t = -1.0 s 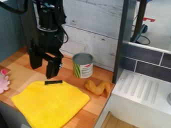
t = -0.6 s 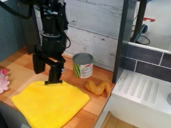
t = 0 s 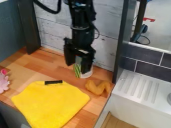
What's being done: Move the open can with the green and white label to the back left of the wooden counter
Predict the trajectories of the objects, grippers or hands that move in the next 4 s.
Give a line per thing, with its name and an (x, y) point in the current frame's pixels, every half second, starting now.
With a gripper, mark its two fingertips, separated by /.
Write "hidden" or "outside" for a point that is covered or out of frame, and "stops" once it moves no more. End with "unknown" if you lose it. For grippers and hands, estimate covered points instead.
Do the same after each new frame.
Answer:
green and white can: (83, 65) (83, 65) (83, 65) (81, 65) (69, 61) (50, 56) (46, 55) stops
black robot gripper: (71, 64)/(85, 73) (81, 63)/(95, 70) (77, 63)/(91, 71) (77, 60)/(91, 67) (62, 57)/(75, 63) (36, 53)/(48, 56) (18, 48)/(31, 53) (13, 52)/(28, 57) (11, 61)/(28, 66)

